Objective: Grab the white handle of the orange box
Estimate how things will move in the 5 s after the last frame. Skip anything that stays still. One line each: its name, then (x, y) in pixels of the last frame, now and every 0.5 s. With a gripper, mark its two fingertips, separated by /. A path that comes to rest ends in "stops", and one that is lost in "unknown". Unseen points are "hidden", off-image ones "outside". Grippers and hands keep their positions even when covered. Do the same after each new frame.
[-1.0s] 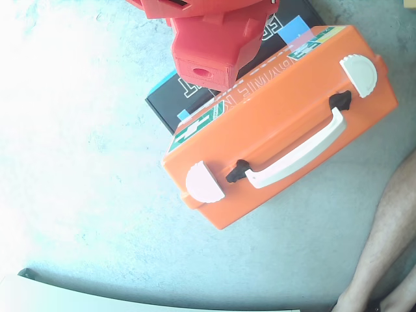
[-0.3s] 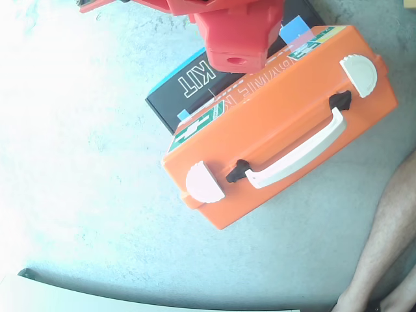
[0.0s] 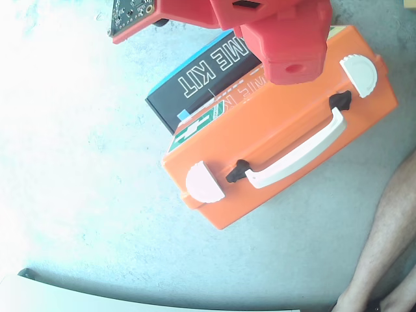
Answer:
orange first aid box with white handle: (278, 122) (278, 122) (278, 122) (278, 122) (278, 122) (278, 122) (286, 135) (293, 148) (280, 178) (274, 207) (286, 205)
red robot gripper: (292, 79)/(287, 66) (310, 98)/(302, 81) (327, 117)/(317, 97) (315, 153)/(303, 123) (306, 166)/(293, 131) (309, 187)/(296, 148) (301, 196)/(293, 164) (292, 206)/(290, 180) (283, 249)/(283, 224) (284, 295)/(285, 264) (297, 301)/(295, 266)

